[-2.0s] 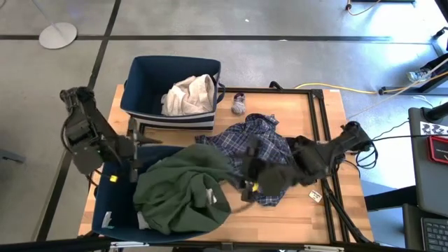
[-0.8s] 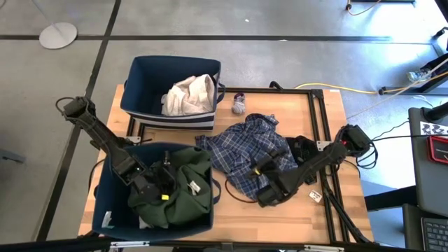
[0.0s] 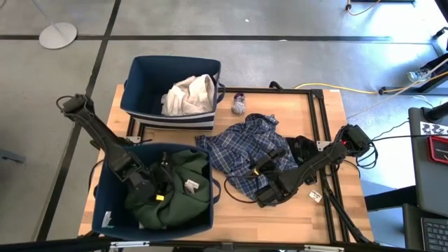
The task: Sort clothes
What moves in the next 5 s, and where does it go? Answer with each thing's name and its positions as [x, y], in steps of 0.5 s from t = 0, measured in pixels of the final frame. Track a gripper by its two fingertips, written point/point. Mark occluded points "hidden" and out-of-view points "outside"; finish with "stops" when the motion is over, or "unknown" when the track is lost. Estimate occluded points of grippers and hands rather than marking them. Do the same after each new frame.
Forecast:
black underwear: [302, 157] [302, 157] [302, 157] [302, 157] [302, 157] [302, 157] [302, 157] [302, 157] [302, 157] [302, 158] [297, 165]
left gripper: [172, 176]/[172, 181] [169, 165]/[167, 177] [162, 157]/[158, 176] [166, 145]/[164, 162] [169, 142]/[168, 155] stops
right gripper: [258, 154]/[242, 172] [258, 154]/[242, 172] [258, 154]/[242, 172] [259, 149]/[244, 163] [259, 147]/[247, 155] [278, 138]/[266, 142] [293, 141]/[275, 147] [305, 148]/[286, 150] [305, 151]/[290, 154] [301, 153]/[293, 155] [292, 154]/[288, 156]

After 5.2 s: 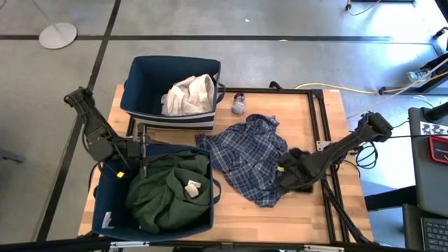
black underwear: [295, 170] [274, 176] [247, 165] [222, 150] [220, 152] [218, 155] [218, 155] [218, 156] [220, 157] [219, 157] [209, 153]
left gripper: [169, 143]/[169, 154] [169, 143]/[169, 154] [169, 143]/[169, 154] [170, 142]/[169, 154] [170, 137]/[169, 151] [171, 132]/[170, 149] [191, 135]/[190, 157] [207, 143]/[204, 167] [212, 146]/[208, 167] [211, 145]/[208, 163] [198, 141]/[196, 149]
right gripper: [288, 155]/[284, 157] [269, 158]/[267, 161] [246, 151]/[245, 154] [229, 131]/[229, 135] [221, 133]/[220, 137] [212, 135]/[212, 139] [210, 136]/[210, 139] [208, 140]/[208, 143] [203, 145]/[203, 148] [202, 147]/[201, 153] [216, 141]/[214, 154]

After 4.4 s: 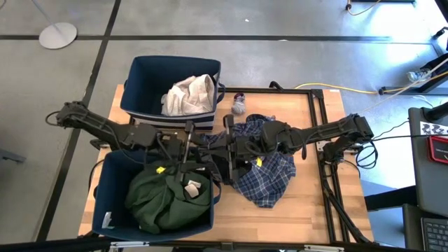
black underwear: [221, 158] [211, 154] [195, 150] [165, 149] [169, 156] [170, 160] [169, 163] stops
left gripper: [214, 146]/[210, 165] [201, 142]/[199, 152] [179, 137]/[178, 141] [131, 136]/[130, 140] [144, 155]/[143, 158] [156, 171]/[155, 175] [162, 181]/[160, 185] [159, 178]/[157, 182] [161, 168]/[160, 172] [160, 169]/[158, 177] [157, 169]/[153, 182]
right gripper: [199, 148]/[199, 153] [213, 142]/[212, 153] [227, 139]/[224, 156] [237, 150]/[234, 166] [232, 157]/[230, 174] [227, 162]/[225, 179] [224, 165]/[223, 181] [224, 165]/[223, 181] [223, 165]/[223, 181] [223, 165]/[223, 181] [223, 163]/[222, 178]

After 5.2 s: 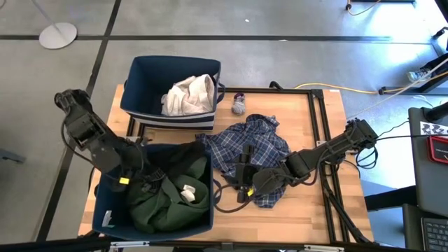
left gripper: [156, 167]/[152, 182] [163, 162]/[157, 180] [178, 157]/[174, 178] [184, 159]/[182, 170] [179, 165]/[178, 172] [174, 171]/[174, 176] [175, 169]/[174, 176] [176, 165]/[174, 178] [169, 164]/[165, 182] [162, 164]/[158, 183] [158, 165]/[152, 184]
right gripper: [223, 162]/[221, 176] [223, 162]/[221, 176] [223, 162]/[221, 176] [223, 162]/[221, 176] [223, 162]/[221, 176] [223, 162]/[221, 176] [223, 162]/[221, 176] [223, 162]/[221, 176] [228, 158]/[224, 176] [236, 156]/[230, 175] [243, 155]/[235, 173]

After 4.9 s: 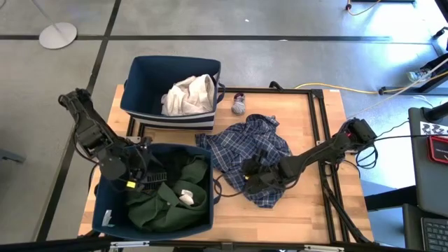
blue plaid garment: [251, 157] [252, 156] [253, 155] [253, 154] [252, 147] [251, 139] [236, 137] [214, 137] [201, 145] [193, 161] [193, 165]
left gripper: [158, 165]/[152, 184] [158, 165]/[152, 184] [158, 165]/[153, 184] [158, 165]/[153, 184] [158, 165]/[153, 184] [158, 165]/[153, 184] [159, 158]/[153, 177] [157, 139]/[153, 154] [157, 132]/[154, 148] [161, 136]/[156, 158] [166, 148]/[161, 172]
right gripper: [242, 155]/[234, 174] [245, 157]/[239, 170] [247, 159]/[244, 166] [248, 157]/[245, 161] [249, 144]/[247, 148] [250, 128]/[247, 131] [236, 126]/[234, 129] [204, 126]/[203, 130] [182, 139]/[181, 144] [170, 163]/[170, 167] [172, 165]/[170, 179]

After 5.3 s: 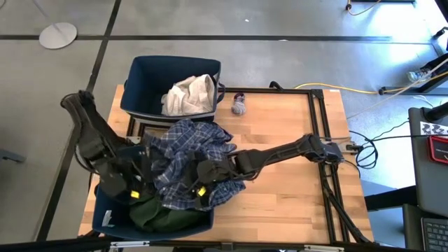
blue plaid garment: [194, 165] [194, 165] [194, 165] [195, 165] [195, 165] [192, 164] [194, 164] [188, 165] [186, 167] [183, 167] [181, 167]
left gripper: [169, 158]/[166, 181] [172, 162]/[171, 184] [172, 162]/[171, 184] [172, 162]/[171, 184] [171, 162]/[171, 183] [171, 162]/[171, 183] [172, 162]/[170, 183] [169, 157]/[166, 178] [163, 156]/[158, 172] [154, 165]/[152, 171] [145, 164]/[143, 169]
right gripper: [177, 165]/[174, 183] [207, 170]/[201, 189] [212, 170]/[205, 189] [217, 171]/[209, 189] [213, 172]/[207, 190] [205, 169]/[200, 188] [192, 162]/[188, 179] [178, 161]/[179, 177] stops

